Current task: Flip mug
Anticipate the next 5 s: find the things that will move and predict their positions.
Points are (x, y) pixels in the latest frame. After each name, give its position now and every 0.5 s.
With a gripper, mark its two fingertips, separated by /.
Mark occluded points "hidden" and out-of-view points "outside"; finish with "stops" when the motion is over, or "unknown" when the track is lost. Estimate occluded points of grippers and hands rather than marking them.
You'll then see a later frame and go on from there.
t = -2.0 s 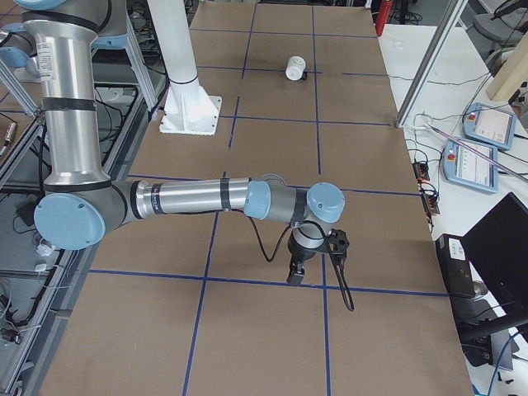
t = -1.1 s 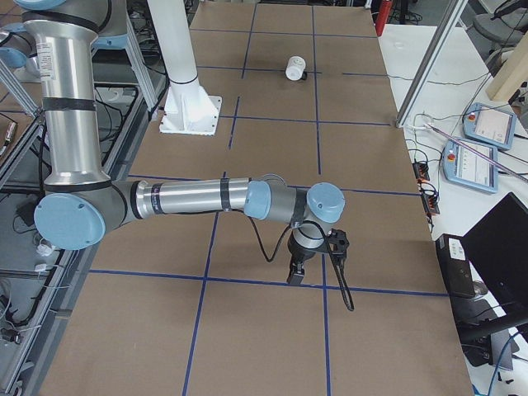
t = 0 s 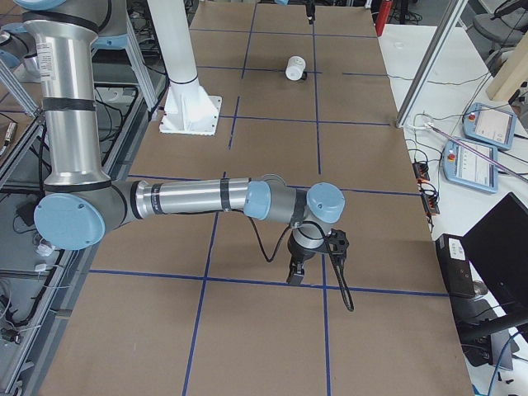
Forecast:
robot's left gripper: (310, 24)/(307, 28) (309, 30)/(307, 32) (307, 40)/(306, 40) (304, 44)/(305, 41) (302, 52)/(304, 47) (297, 60)/(298, 56) (294, 64)/(293, 61) (295, 65)/(294, 62) stops

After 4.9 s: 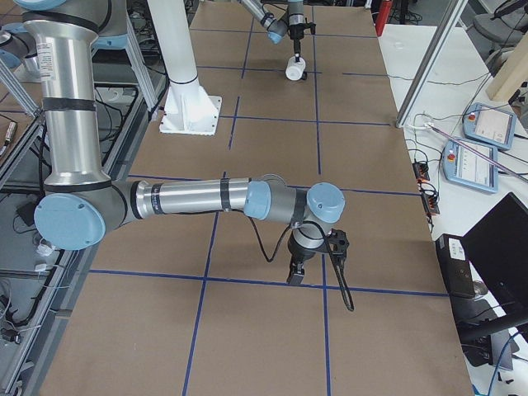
white mug with black handle: (296, 68) (296, 68) (294, 67) (293, 66) (294, 65) (298, 67) (302, 71) (301, 81) (299, 91) (296, 98) (294, 105)
robot's left gripper: (295, 67)/(294, 65) (294, 67)/(294, 66) (294, 66)/(294, 66) (291, 65)/(291, 65) (291, 64)/(291, 64) (297, 65)/(297, 65) (301, 71)/(302, 71) (303, 81)/(303, 81) (299, 98)/(299, 98) (294, 110)/(294, 111) (292, 114)/(292, 115)

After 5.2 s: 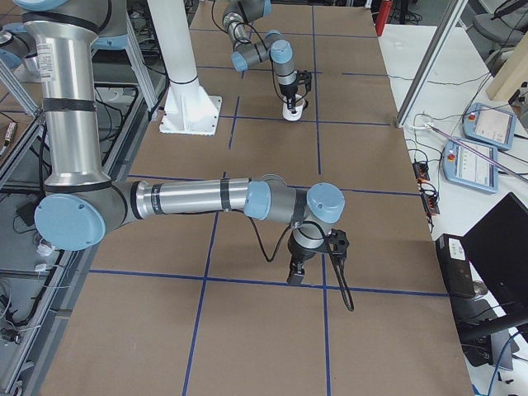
robot's left gripper: (292, 114)/(292, 115) (289, 117)/(289, 117) (289, 117)/(288, 118) (289, 114)/(288, 120) (289, 107)/(288, 120) (292, 96)/(291, 109) (299, 76)/(295, 87) (307, 60)/(303, 71) (315, 47)/(312, 57) (316, 25)/(312, 34) (312, 5)/(309, 13)

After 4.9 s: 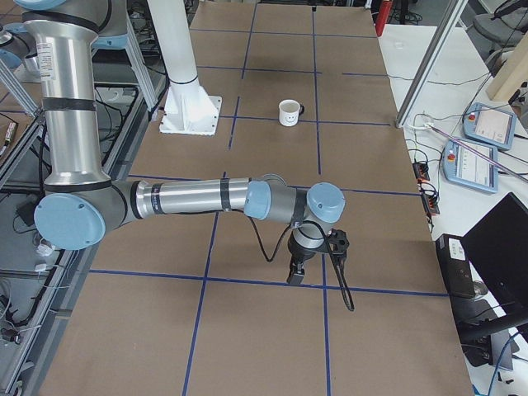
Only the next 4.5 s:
robot's left gripper: (313, 7)/(310, 15) (305, 1)/(303, 8) outside/(300, 4) stops

